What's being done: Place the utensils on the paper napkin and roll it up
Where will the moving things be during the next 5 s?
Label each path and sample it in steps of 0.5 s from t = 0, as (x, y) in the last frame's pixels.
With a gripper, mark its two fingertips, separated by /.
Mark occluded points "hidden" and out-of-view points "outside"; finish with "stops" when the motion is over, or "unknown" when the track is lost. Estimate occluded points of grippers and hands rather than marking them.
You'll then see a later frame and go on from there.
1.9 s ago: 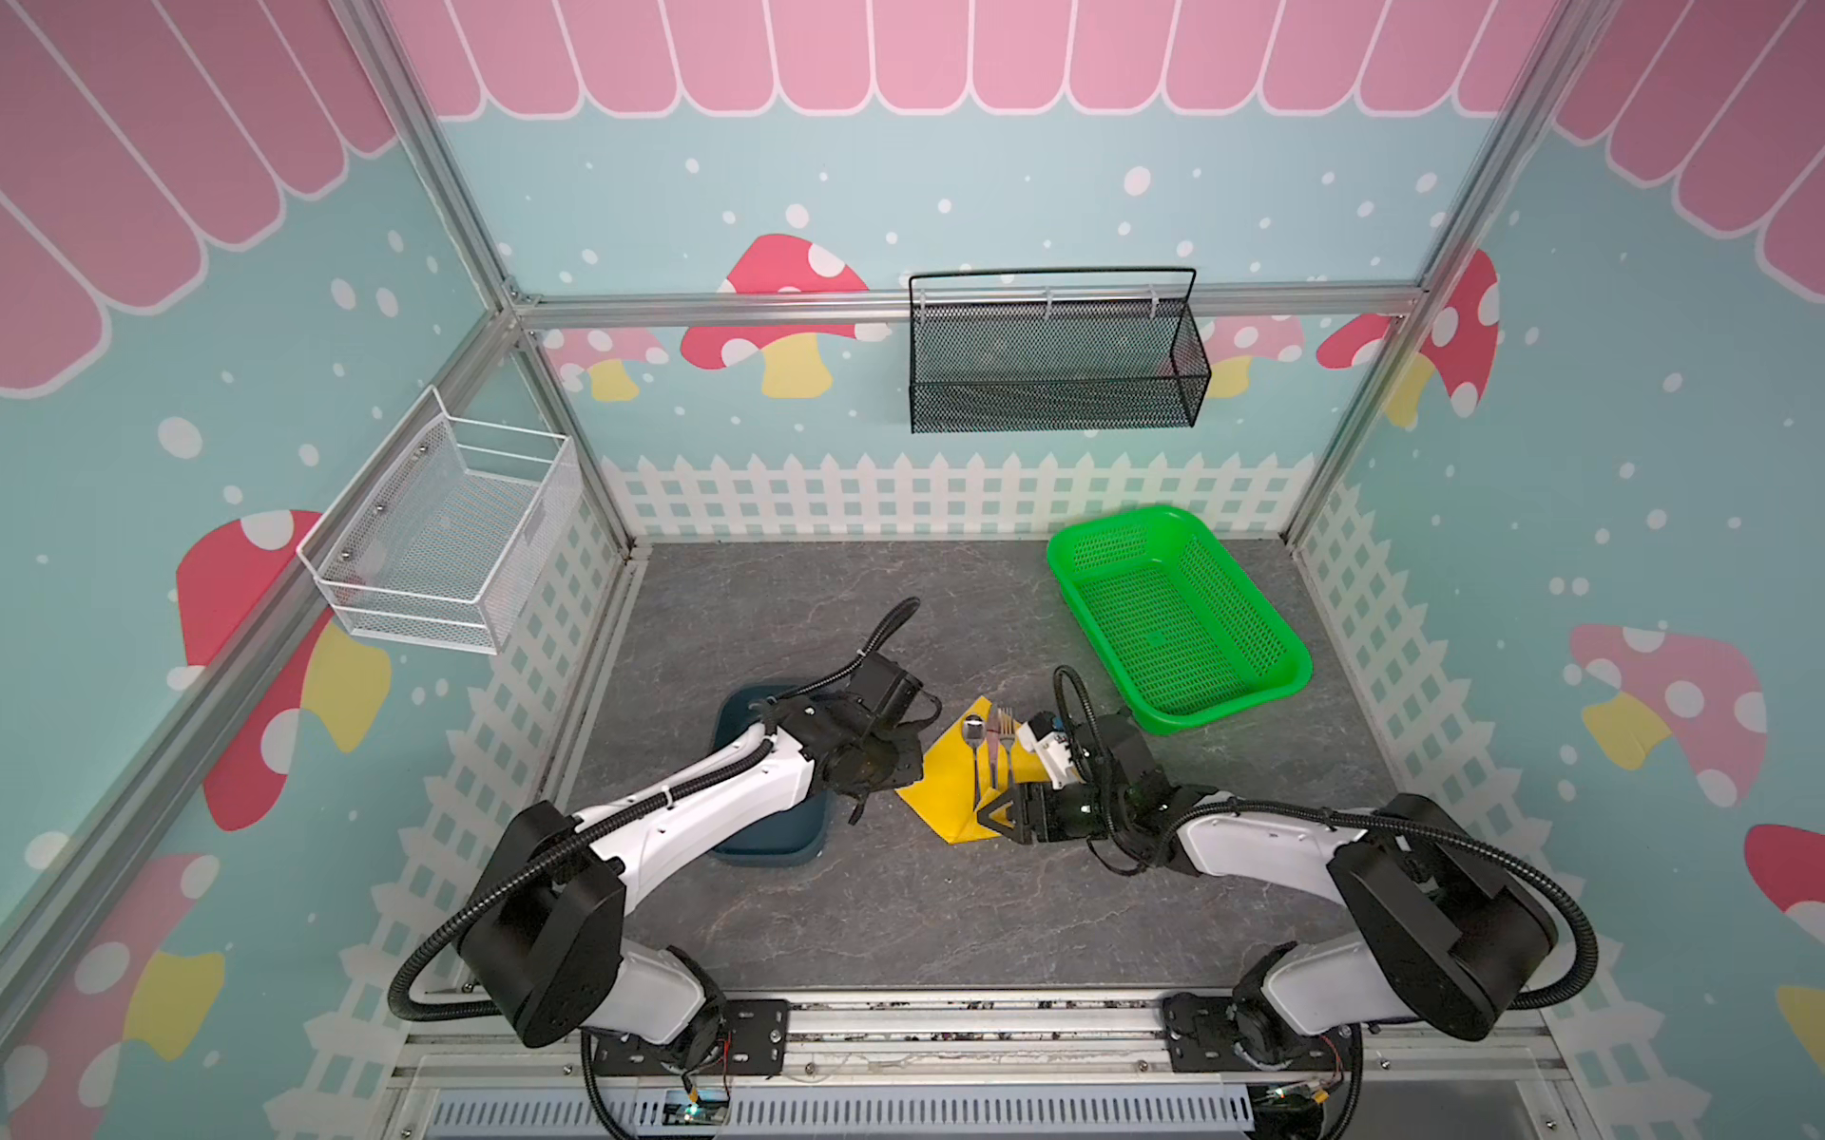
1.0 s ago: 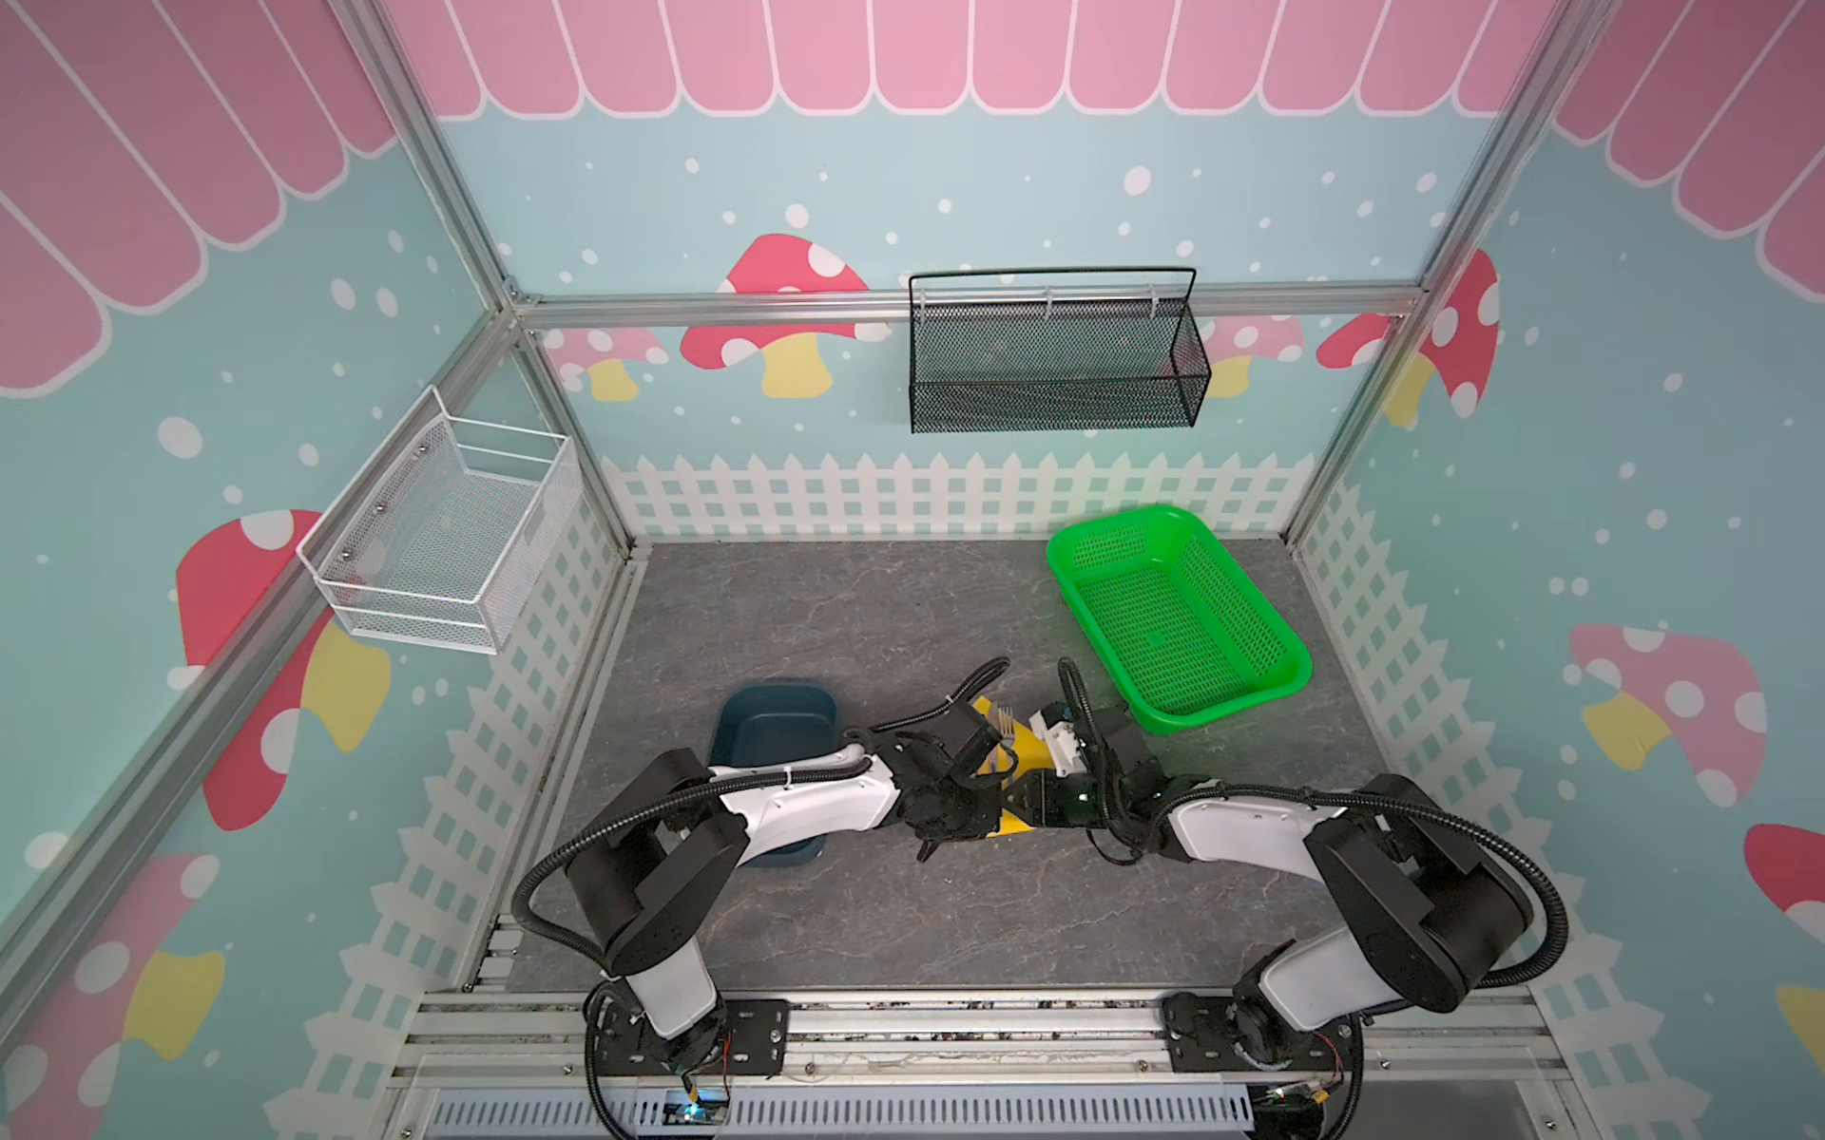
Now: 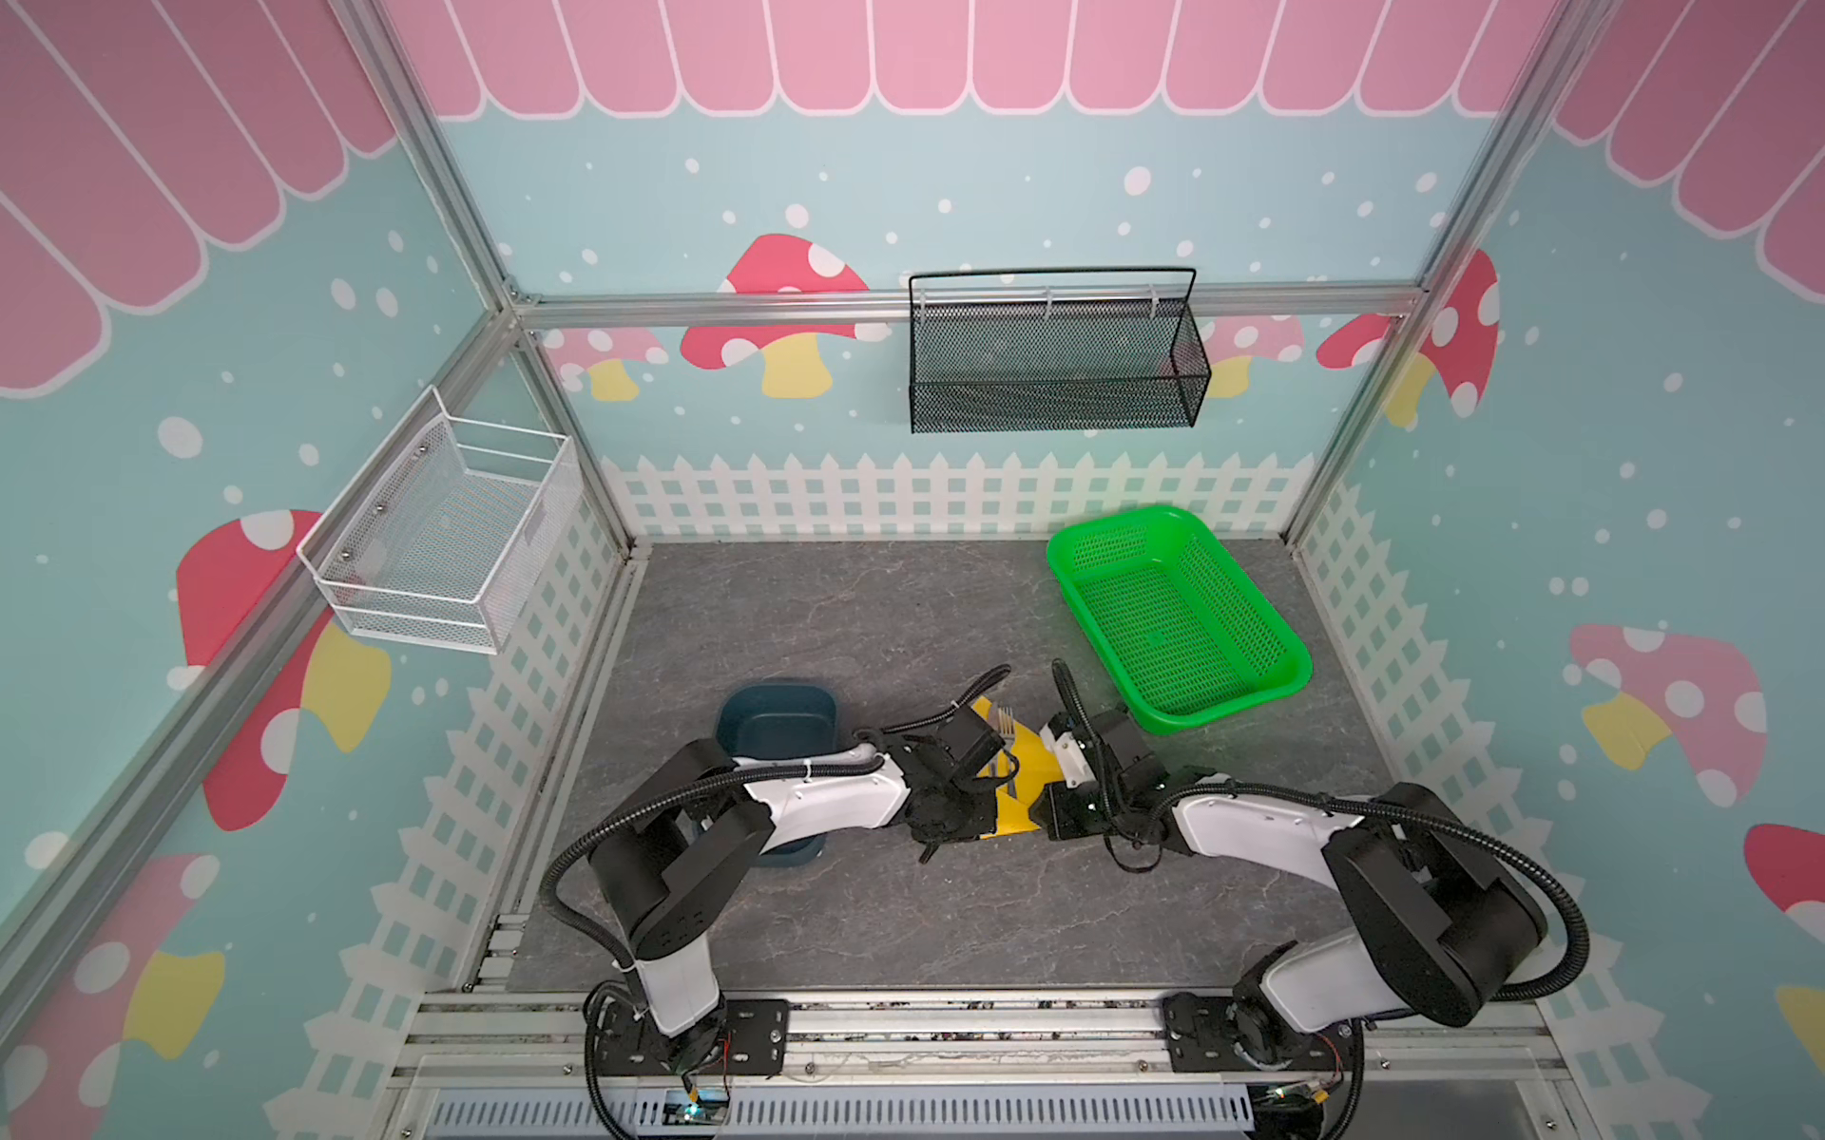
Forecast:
robot's left gripper: (980, 827)/(980, 827) (978, 827)/(978, 827) (978, 827)/(978, 827) (966, 832)/(966, 832) (954, 836)/(955, 836) (954, 836)/(955, 836) (978, 812)/(985, 812) (1014, 817)/(1017, 817) stops
robot's right gripper: (1029, 812)/(1036, 813) (1032, 812)/(1041, 813) (1032, 812)/(1038, 812) (1032, 812)/(1038, 812) (1036, 814)/(1043, 815) (1041, 812)/(1049, 812) (1043, 811)/(1049, 811) (1042, 811)/(1049, 811) (1044, 801)/(1056, 802) (1067, 782)/(1087, 790) (1063, 793)/(1085, 804)

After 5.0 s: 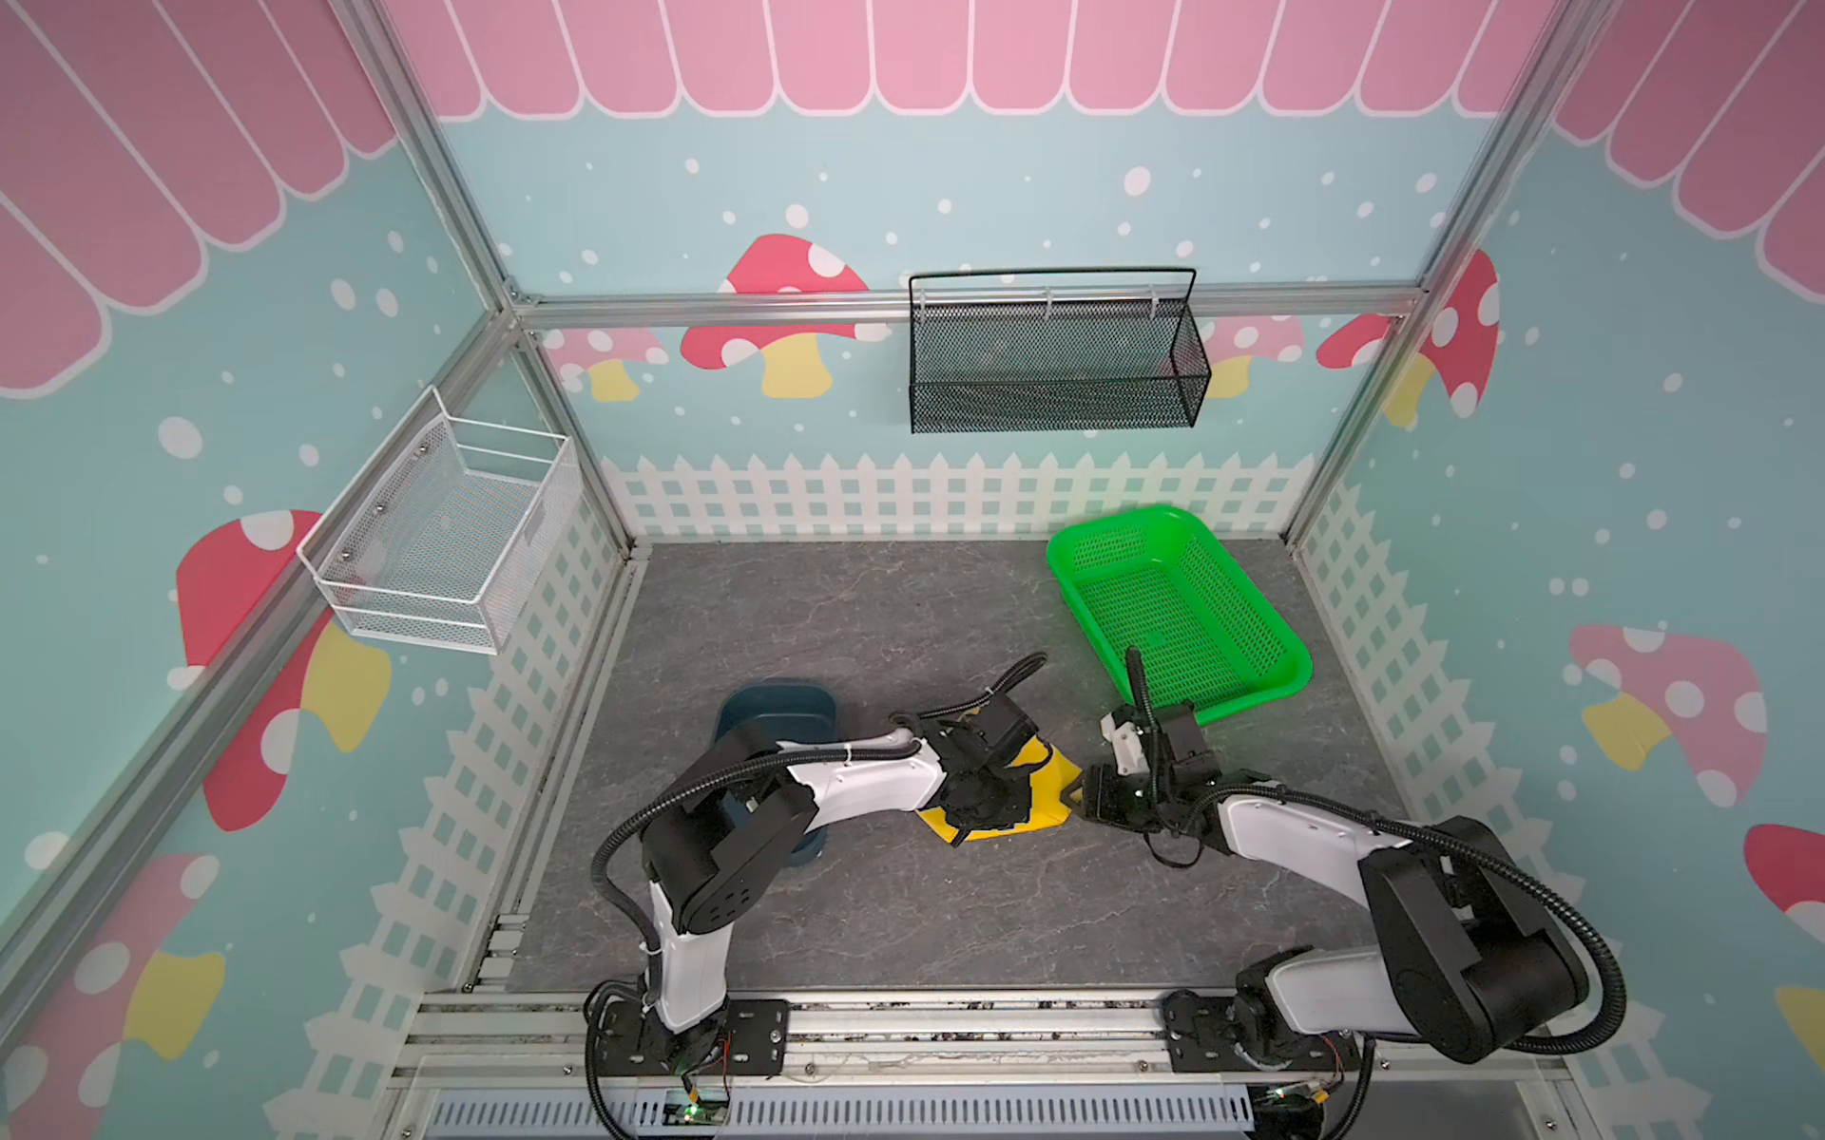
robot's right gripper: (1063, 793)/(1086, 803) (1095, 724)/(1122, 734) (1086, 749)/(1111, 760) (1055, 806)/(1079, 820) (1041, 781)/(1062, 797) (1041, 776)/(1060, 793) (1049, 804)/(1068, 824) (1044, 770)/(1062, 790) (1039, 758)/(1048, 766) (1035, 760)/(1040, 764) (1020, 772)/(1028, 776)

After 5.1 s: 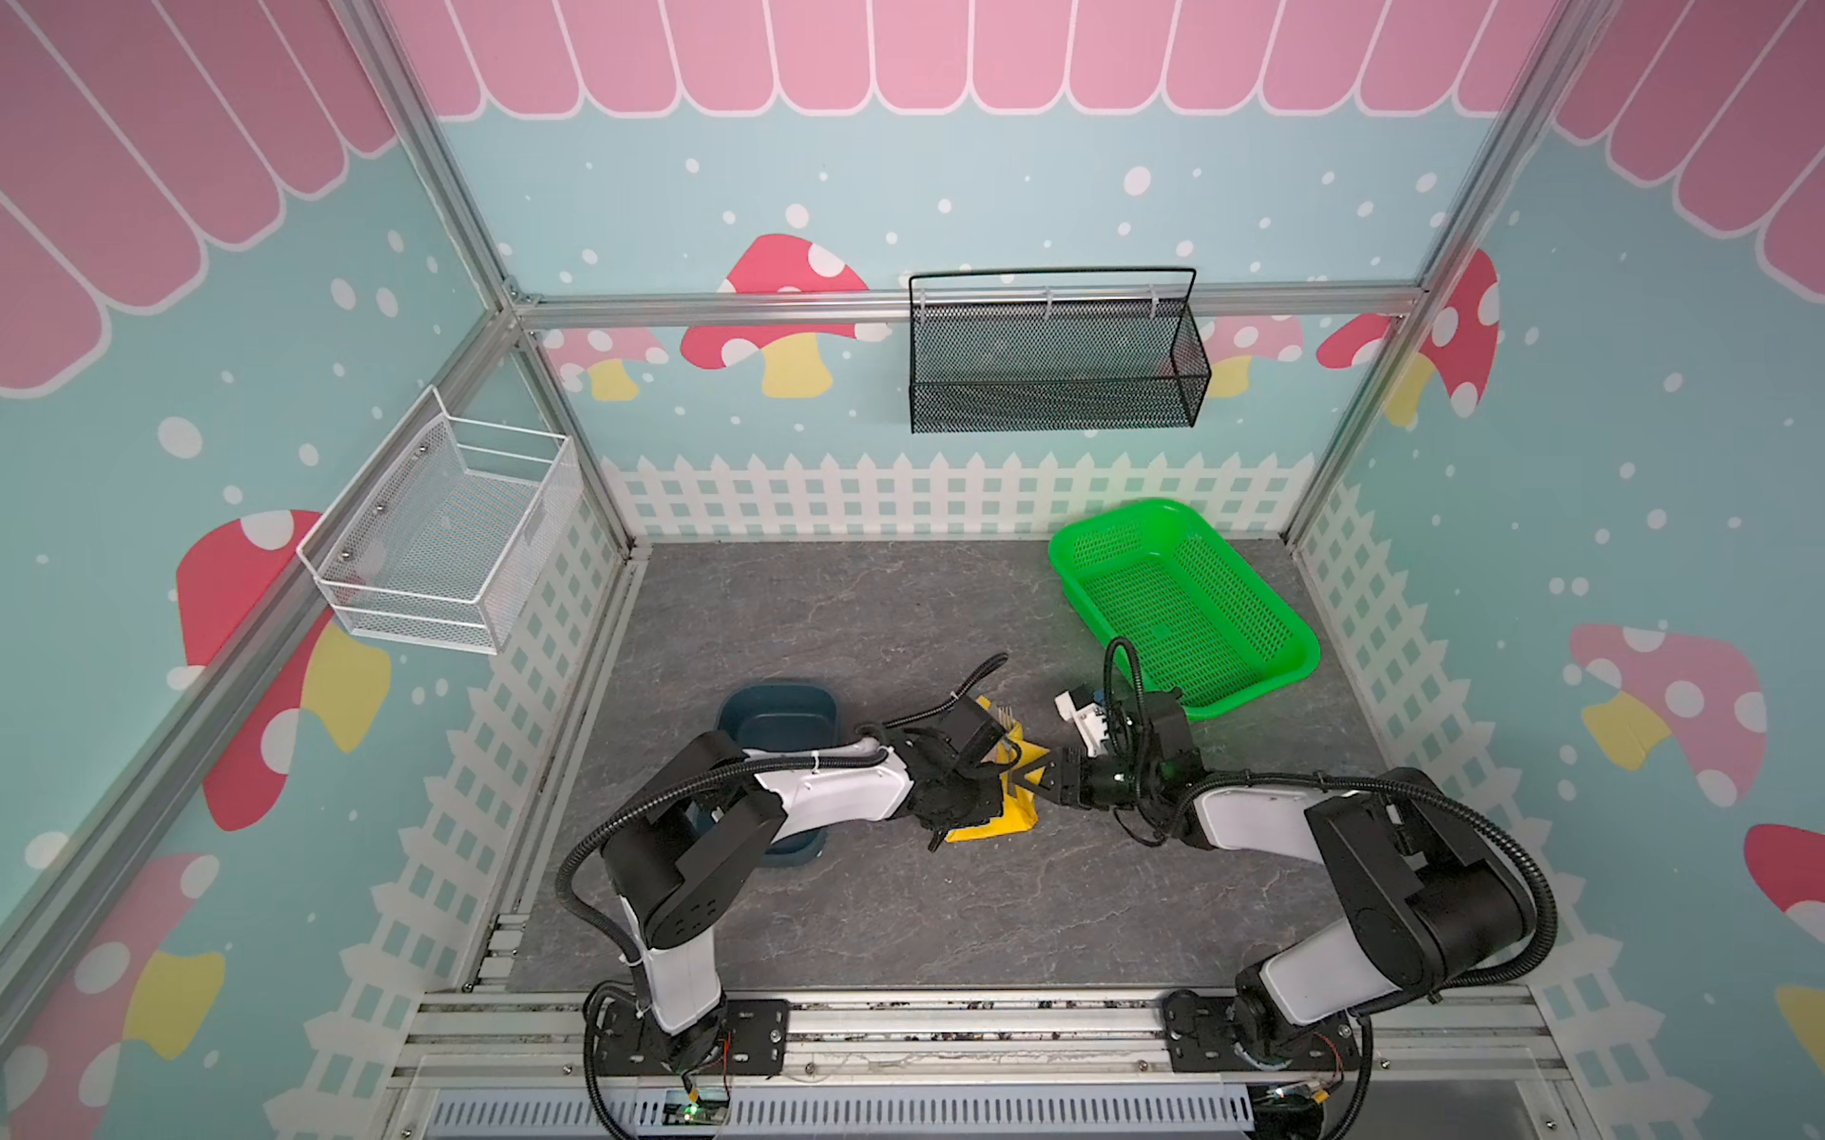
robot's left gripper: (986, 809)/(990, 808) (981, 806)/(986, 805) (961, 791)/(978, 781) (965, 778)/(987, 764) (970, 767)/(1003, 748) (970, 778)/(1000, 764) (974, 779)/(981, 776) (977, 778)/(977, 777) (971, 785)/(972, 785) stops
robot's right gripper: (1016, 774)/(1025, 780) (1003, 787)/(1017, 794) (996, 795)/(1013, 798) (990, 804)/(1004, 804) (986, 814)/(1002, 812) (986, 814)/(1001, 812) (986, 811)/(1002, 810) (1013, 787)/(1021, 788) (1017, 803)/(1020, 803) (1013, 810)/(1016, 810) (1009, 819)/(1012, 820)

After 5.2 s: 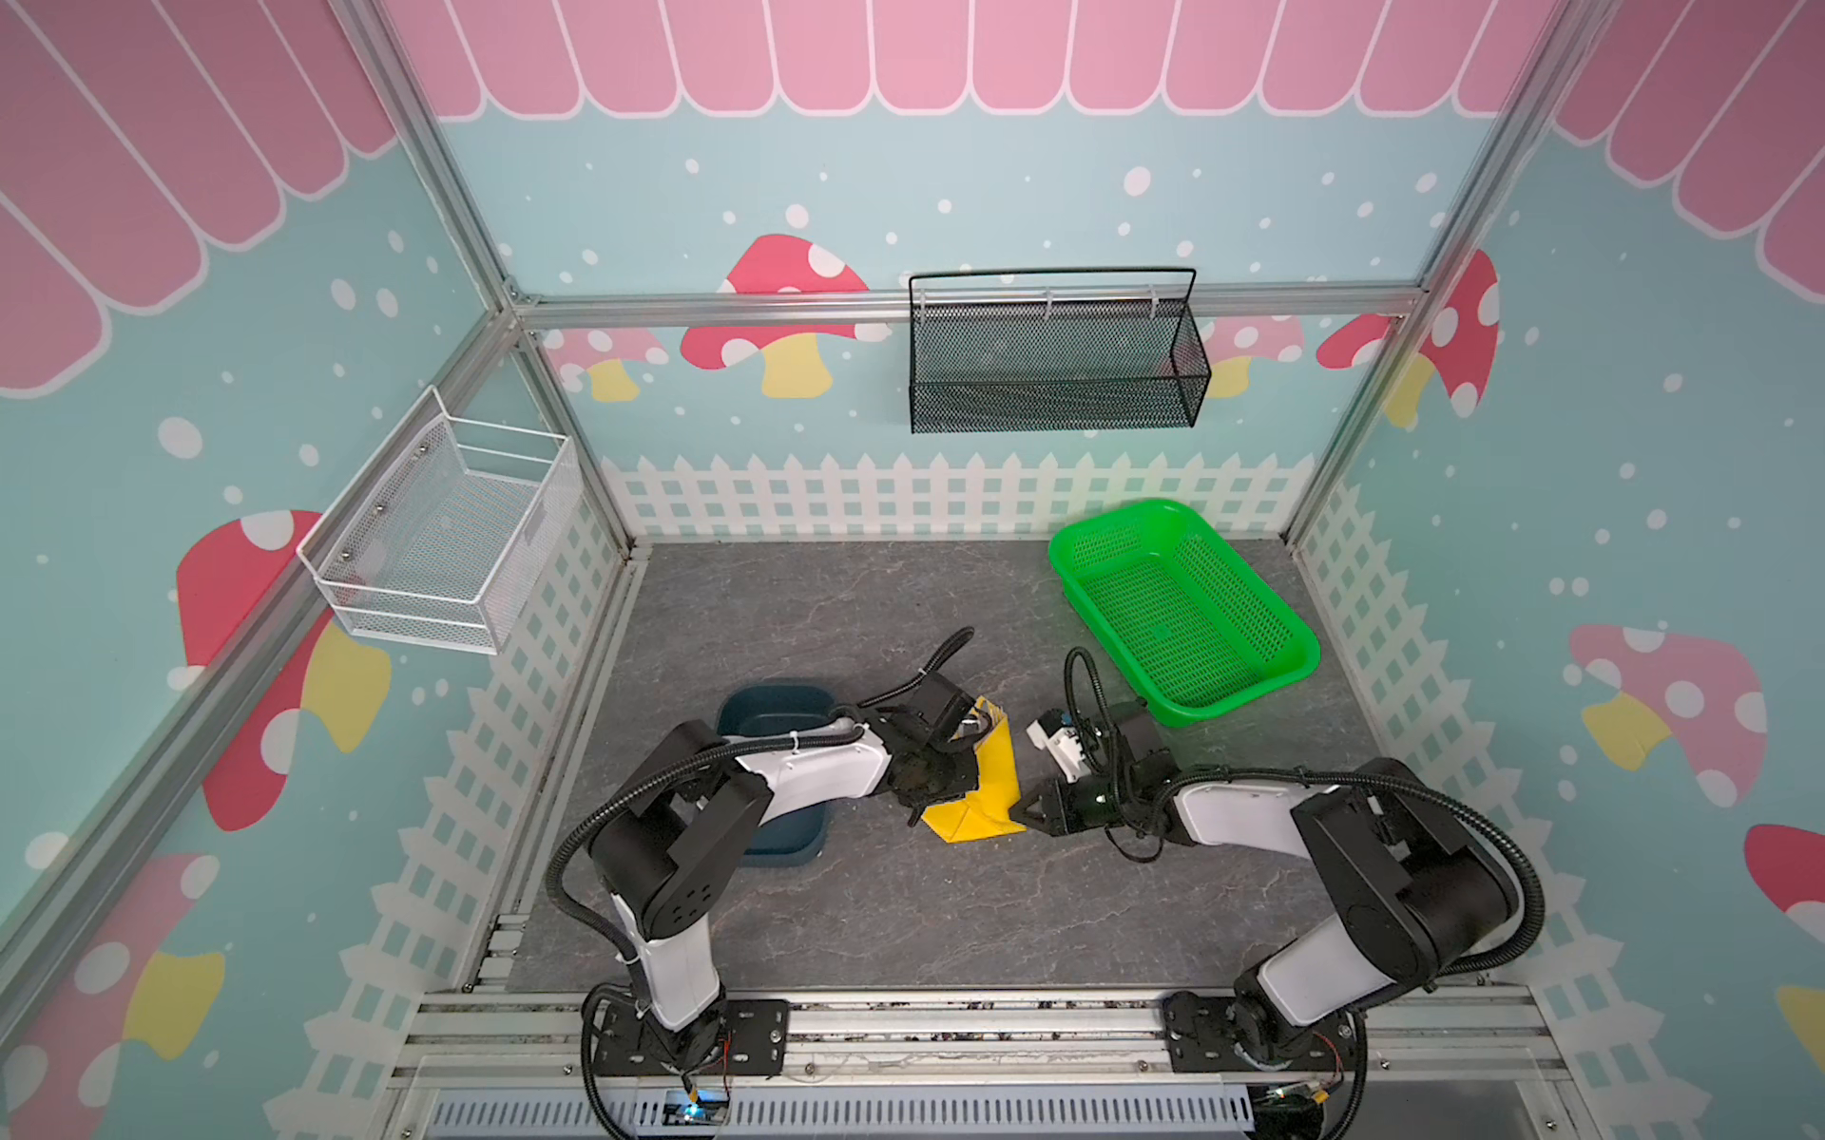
robot's left gripper: (964, 785)/(966, 785) (965, 785)/(967, 785) (965, 785)/(967, 784) (964, 787)/(970, 785) (965, 786)/(969, 785) (965, 786)/(968, 785) (965, 786)/(968, 785) (961, 786)/(972, 784) (916, 782)/(949, 770) (901, 795)/(928, 782) (912, 799)/(933, 787)

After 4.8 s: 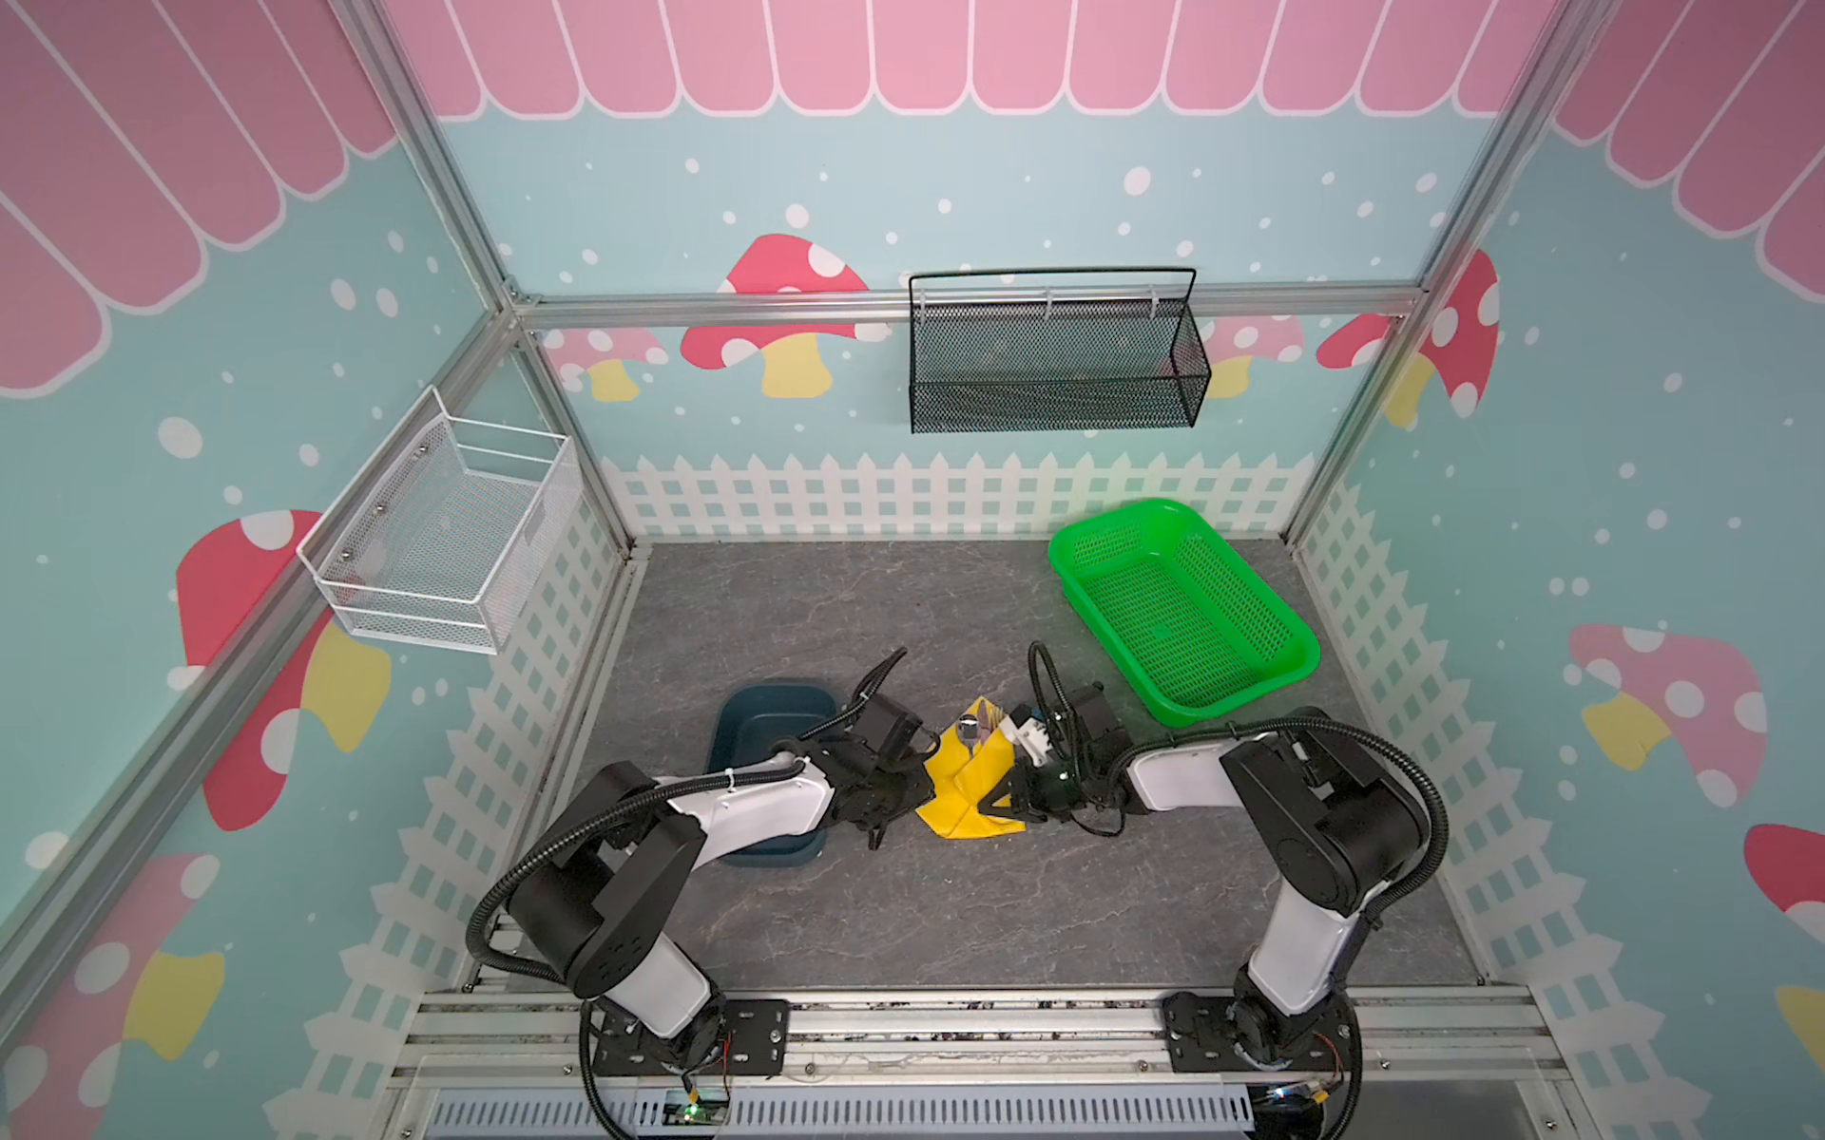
robot's left gripper: (904, 800)/(931, 786) (927, 798)/(936, 792) (933, 790)/(934, 790) (963, 780)/(965, 779) (979, 775)/(982, 773) (989, 771)/(992, 769) (1003, 764)/(1006, 762) (1013, 762)/(1016, 760) stops

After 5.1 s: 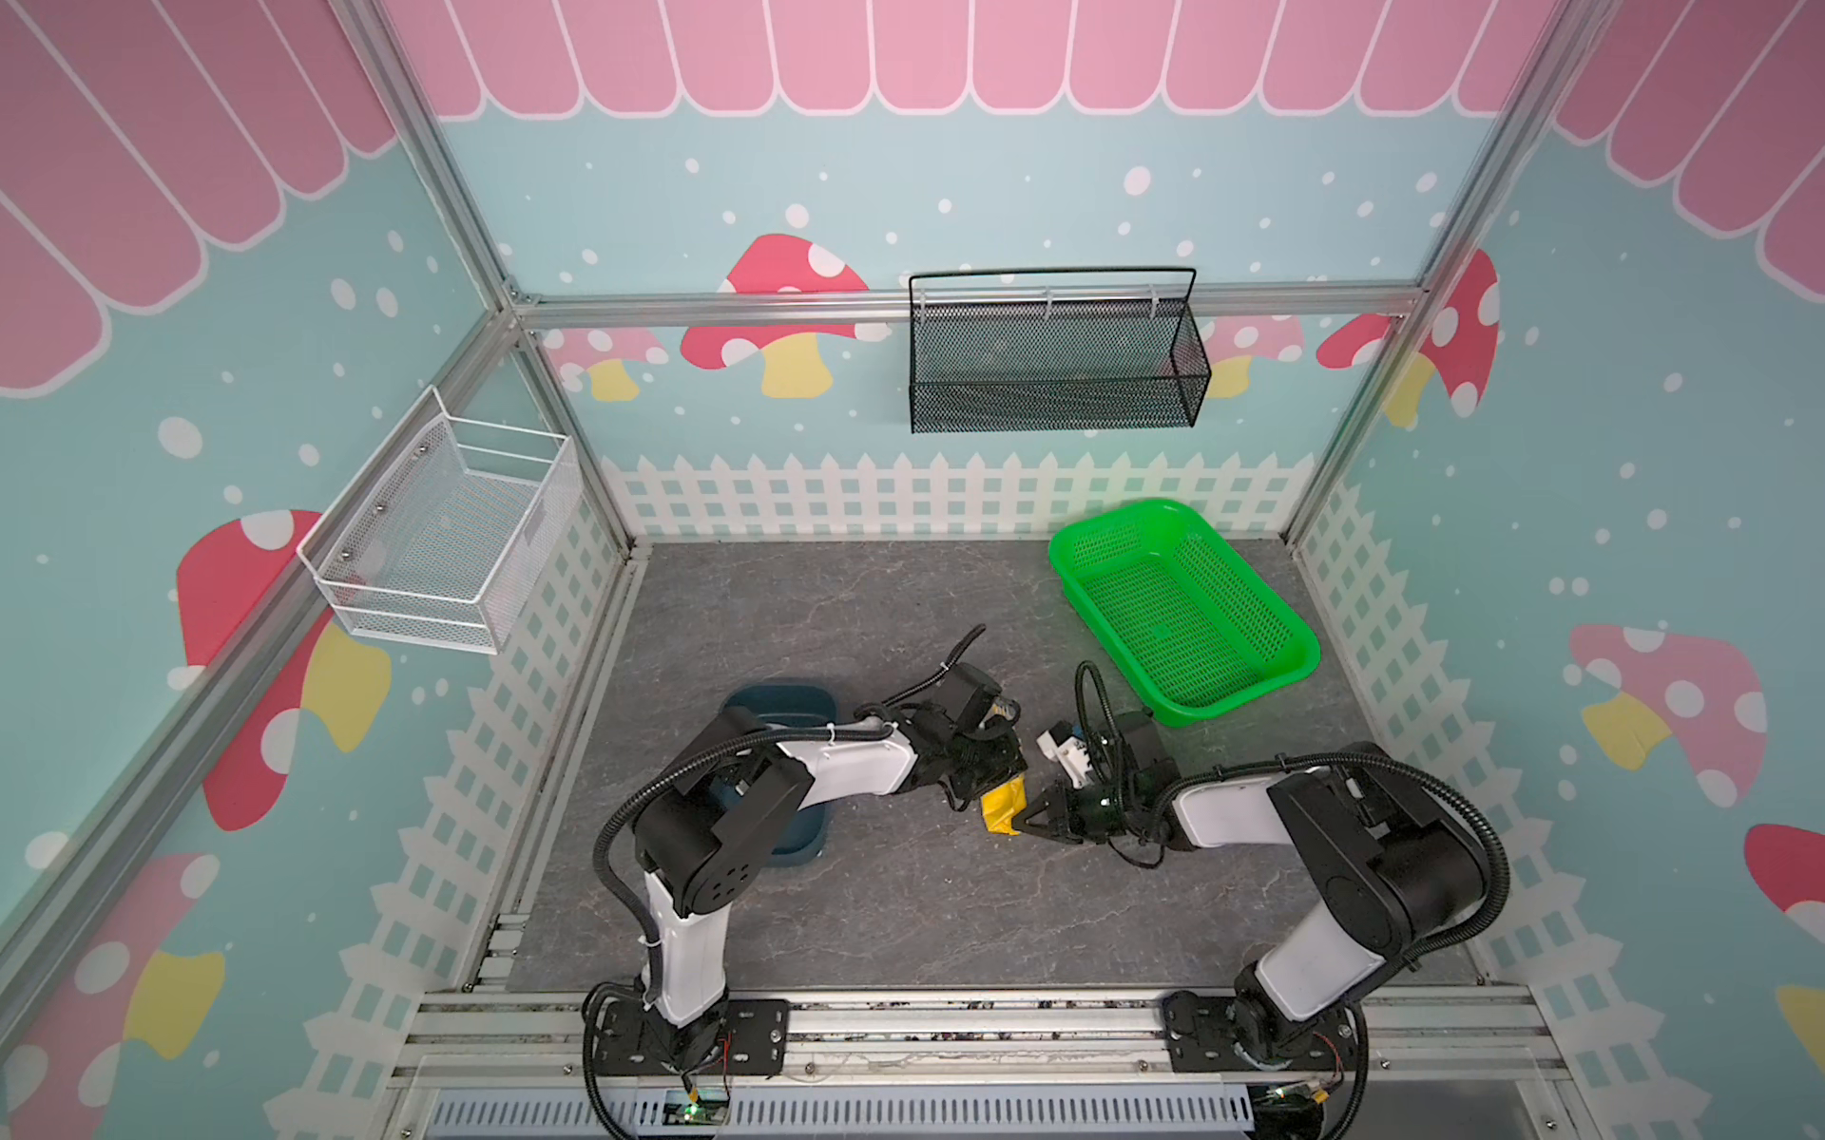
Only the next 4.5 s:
robot's right gripper: (1015, 821)/(1015, 821) (1014, 820)/(1015, 820) (1021, 797)/(1032, 805) (1018, 799)/(1026, 806) (1026, 804)/(1026, 804) (1027, 805)/(1027, 805) (1026, 798)/(1031, 801) (1027, 786)/(1039, 795) stops

